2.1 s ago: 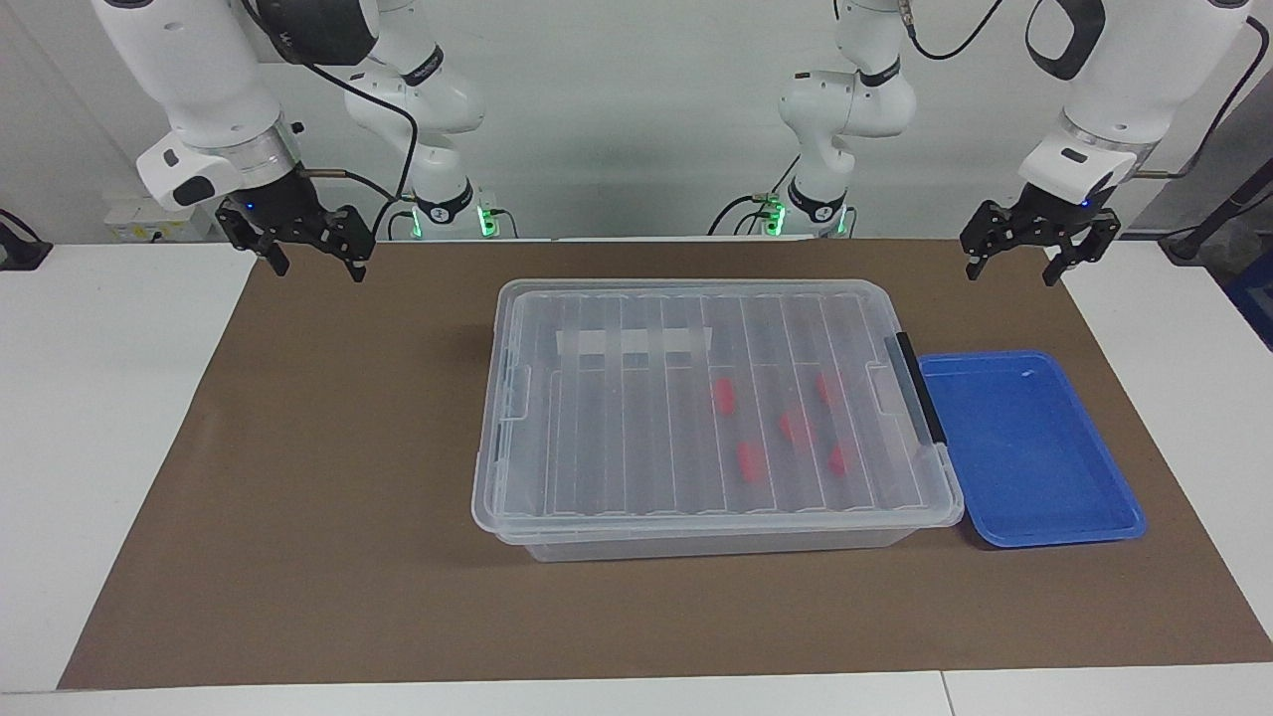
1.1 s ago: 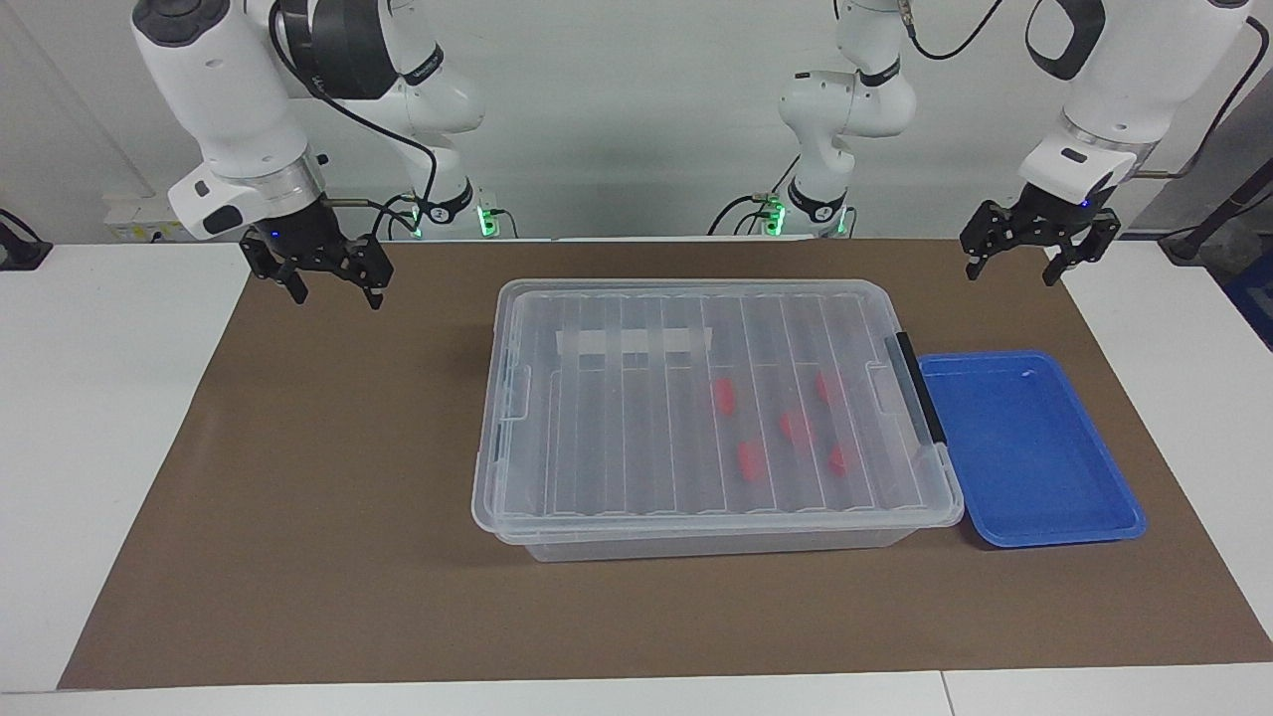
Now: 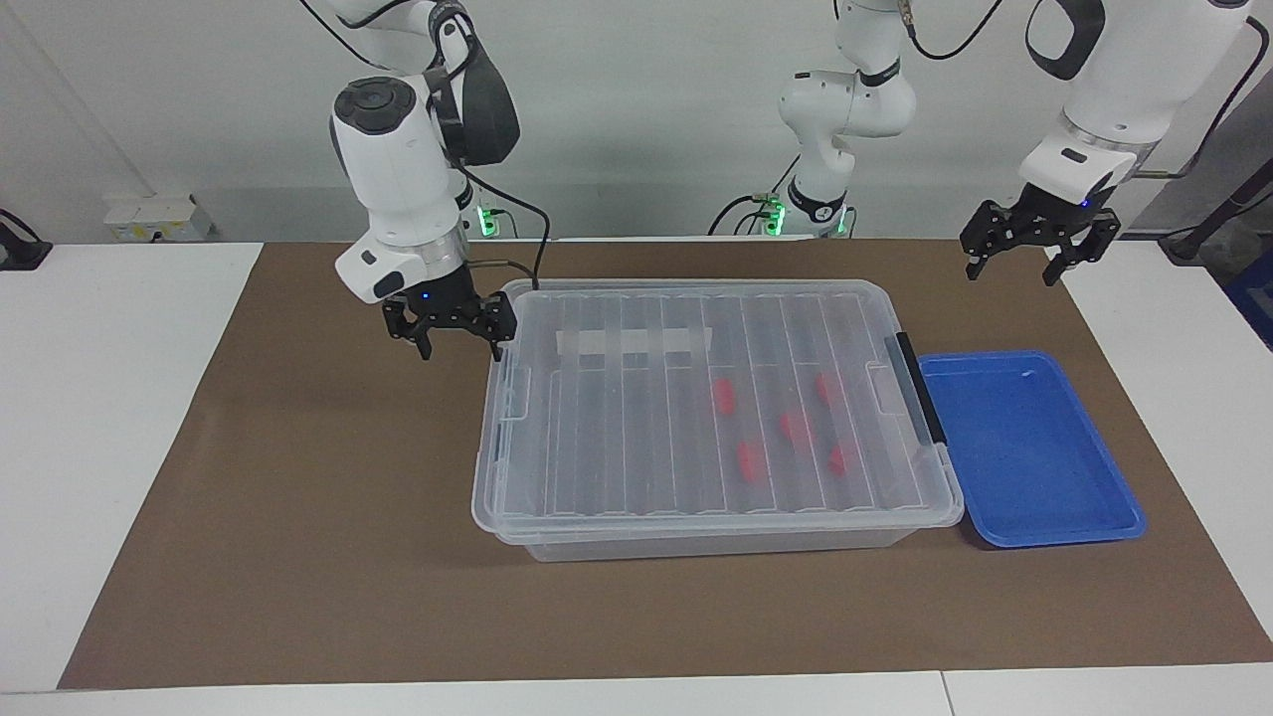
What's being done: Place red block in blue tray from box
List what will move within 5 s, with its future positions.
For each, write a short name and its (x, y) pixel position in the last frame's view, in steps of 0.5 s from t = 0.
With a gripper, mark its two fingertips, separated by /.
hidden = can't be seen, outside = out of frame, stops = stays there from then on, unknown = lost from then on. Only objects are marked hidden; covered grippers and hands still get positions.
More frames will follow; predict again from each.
clear plastic box lid: (702, 398) (702, 398) (701, 398) (674, 398) (615, 400) (587, 400) (548, 400) stops
robot's left gripper: (977, 275)/(1048, 279) (977, 275)/(1048, 279) (977, 275)/(1048, 279) (977, 275)/(1048, 279) (973, 275)/(1044, 279) (953, 285)/(1015, 275) (860, 350)/(911, 330) (810, 416)/(856, 395) (788, 427)/(831, 408) (771, 431)/(813, 411) (784, 431)/(802, 422)
robot's right gripper: (445, 361)/(510, 361) (461, 358)/(523, 360) (444, 354)/(506, 358) (411, 355)/(473, 360) (353, 362)/(418, 360) (317, 366)/(383, 359) (291, 367)/(357, 359) (283, 368)/(350, 360) (284, 351)/(353, 349) (298, 305)/(370, 309) (294, 282)/(370, 287)

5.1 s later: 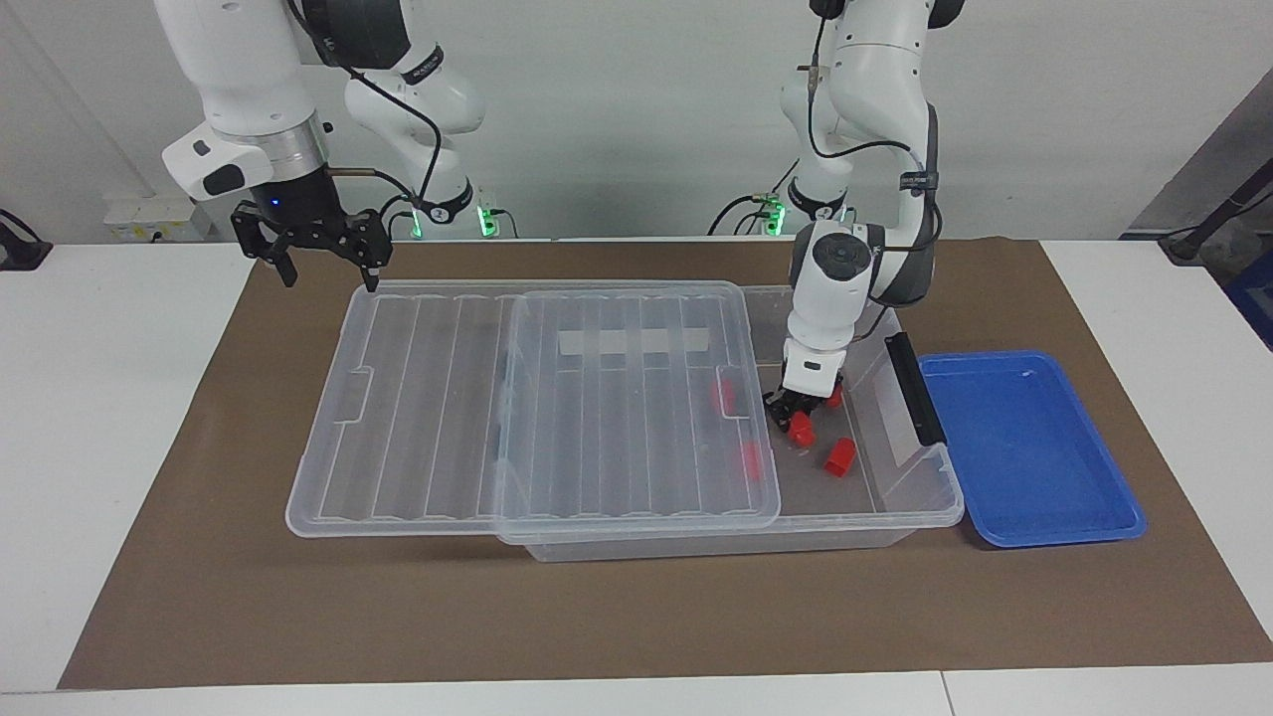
clear plastic box lid: (539, 400) (539, 400) (539, 400) (539, 400) (539, 400) (539, 400) (539, 400) (539, 400) (539, 400) (539, 400) (574, 400)
red block: (800, 428) (811, 416) (900, 409) (992, 402) (1068, 398) (1035, 415) (1007, 431) stops
robot's left gripper: (786, 430)/(801, 423) (793, 421)/(810, 413) (849, 369)/(869, 361) (1003, 361)/(1026, 356) (1049, 392)/(1072, 390) (1008, 412)/(1028, 409) (990, 429)/(1008, 427) (987, 434)/(1006, 432) (986, 436)/(1007, 433) (978, 436)/(1013, 431) (998, 422)/(1035, 419)
robot's right gripper: (294, 284)/(370, 289) (292, 289)/(367, 295) (294, 288)/(369, 293) (303, 281)/(377, 286) (300, 276)/(373, 282) (295, 275)/(367, 281) (278, 325)/(313, 328) (261, 371)/(262, 371) (274, 388)/(275, 388) (305, 389)/(306, 389) (358, 386)/(359, 386)

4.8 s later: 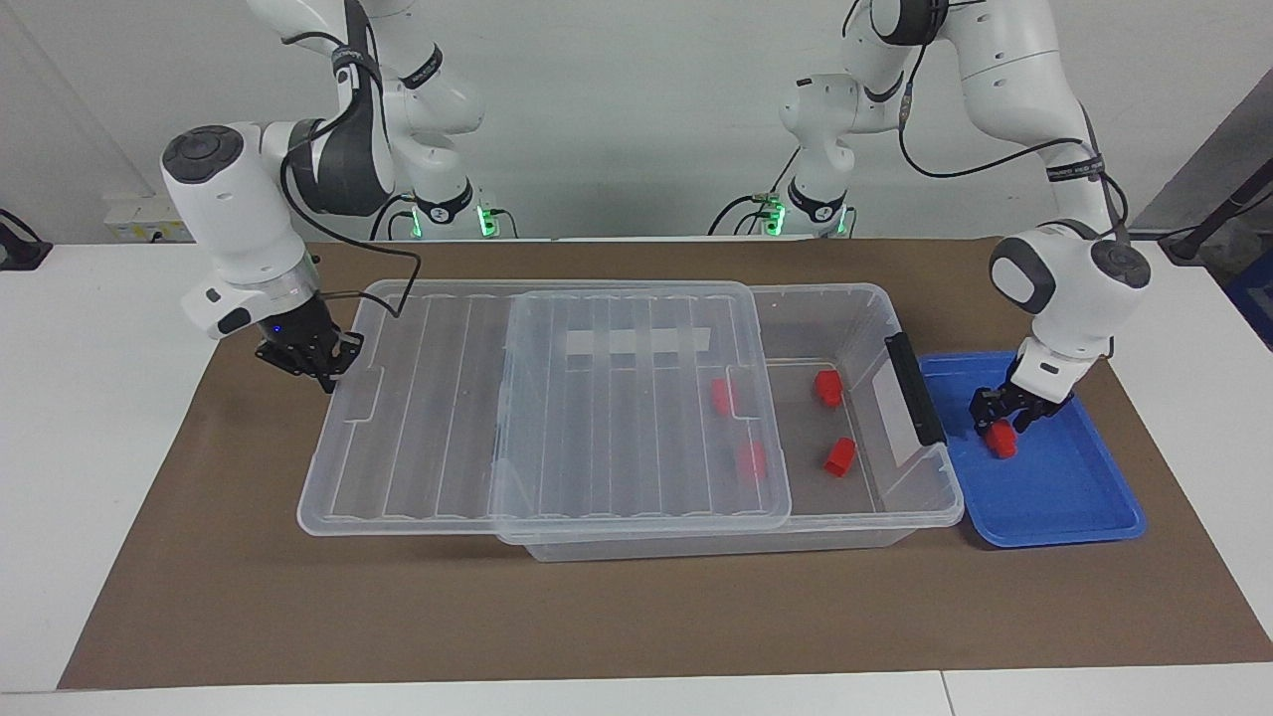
clear plastic box lid: (551, 400) (601, 400) (640, 400) (669, 398) (699, 398) stops
robot's left gripper: (983, 433)/(1019, 429) (1012, 404)/(1051, 402) (999, 375)/(1051, 375) (1013, 282)/(1079, 286) (972, 282)/(1039, 290) (927, 278)/(993, 284) (932, 279)/(998, 284) stops
robot's right gripper: (330, 389)/(331, 389) (388, 383)/(389, 383) (426, 378)/(427, 378) (462, 372)/(463, 372) (484, 368)/(485, 368) (478, 369)/(478, 368) (417, 353)/(418, 353) (358, 327)/(358, 327) (305, 284)/(339, 286) (281, 276)/(353, 282) (280, 274)/(351, 281)

